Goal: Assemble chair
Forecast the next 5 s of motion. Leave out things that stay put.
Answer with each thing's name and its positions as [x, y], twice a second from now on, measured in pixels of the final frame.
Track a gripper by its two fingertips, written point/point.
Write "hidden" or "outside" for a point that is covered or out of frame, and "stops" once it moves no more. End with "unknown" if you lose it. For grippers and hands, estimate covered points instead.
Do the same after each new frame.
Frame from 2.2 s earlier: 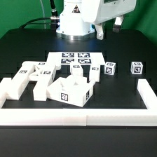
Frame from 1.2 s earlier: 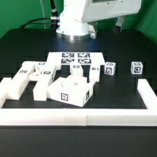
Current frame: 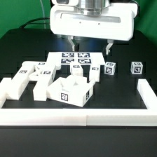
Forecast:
white chair seat: [71, 90] [71, 90] [71, 90] [71, 90] [71, 90] [71, 90] [70, 91] [72, 92] [76, 94] [80, 96] [102, 99]
gripper: [77, 51]/[102, 53] [73, 55]/[98, 59] [71, 73]/[96, 77] [70, 80]/[96, 85] [74, 90]/[99, 94] [76, 92]/[99, 96] [87, 94]/[88, 94] [87, 94]/[88, 94] [94, 95]/[95, 95] [98, 96]/[99, 96] [117, 99]/[119, 99]

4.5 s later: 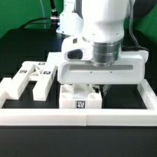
white chair seat: [80, 96] [102, 99] [117, 101] [121, 102] [119, 101] stops
gripper: [98, 96]/[99, 96] [117, 99]/[119, 99] [135, 103]/[137, 103] [139, 104]/[141, 104] [130, 104]/[140, 104] [113, 88]/[140, 89] [101, 73]/[128, 74] [89, 68]/[114, 70] [84, 69]/[108, 71] [82, 69]/[105, 71] [81, 67]/[104, 68]

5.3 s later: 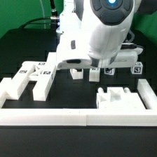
white chair leg: [95, 72] [95, 72] [95, 72] hidden hidden hidden hidden [96, 59] [98, 59] [103, 62] [111, 63]
gripper: [82, 70]/[105, 70] [81, 67]/[104, 66] [83, 70]/[105, 70] [83, 76]/[105, 75] [87, 77]/[100, 76] [88, 77]/[98, 76] [88, 62]/[98, 62] [89, 66]/[100, 65] [93, 57]/[105, 57] [93, 60]/[106, 60] [104, 53]/[117, 53]

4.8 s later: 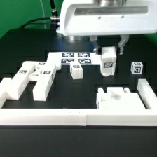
white chair leg: [108, 61] [114, 66] [120, 70] [126, 75] [133, 79] [137, 83] [138, 87] [140, 90] stops
gripper: [101, 54]/[115, 53] [103, 54]/[117, 53] [118, 58]/[132, 57] [121, 64]/[135, 63] [130, 69]/[144, 69] [132, 74]/[146, 73] [135, 78]/[148, 77] [135, 81]/[148, 80] [136, 81]/[150, 80] [136, 80]/[150, 79] [128, 81]/outside

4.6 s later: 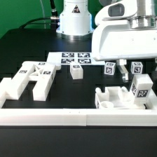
white chair seat: [118, 101] [118, 101] [118, 101] [118, 101] [118, 101] [118, 101] [120, 100] [125, 100] [127, 100] [128, 101] [128, 101]
white chair leg: [141, 91] [141, 91] [141, 91] [141, 91] [141, 91] [140, 91] [139, 91] [141, 91] [143, 91] [146, 91] [146, 91]
gripper: [132, 81]/[154, 79] [128, 81]/[156, 79] [125, 70]/[155, 68] [124, 76]/[154, 74] [127, 83]/[156, 80] [127, 84]/[151, 81] [132, 83]/[146, 82] [132, 82]/[147, 83] [139, 81]/[153, 84] [144, 80]/[154, 85] [141, 78]/[156, 87]

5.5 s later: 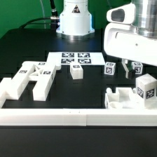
gripper: [133, 79]/outside [131, 82]/outside [131, 85]/outside [134, 85]/[156, 83] [140, 84]/[154, 83] [141, 83]/[156, 85] [142, 82]/[154, 86] [137, 80]/outside [135, 81]/outside [135, 84]/outside [135, 87]/outside

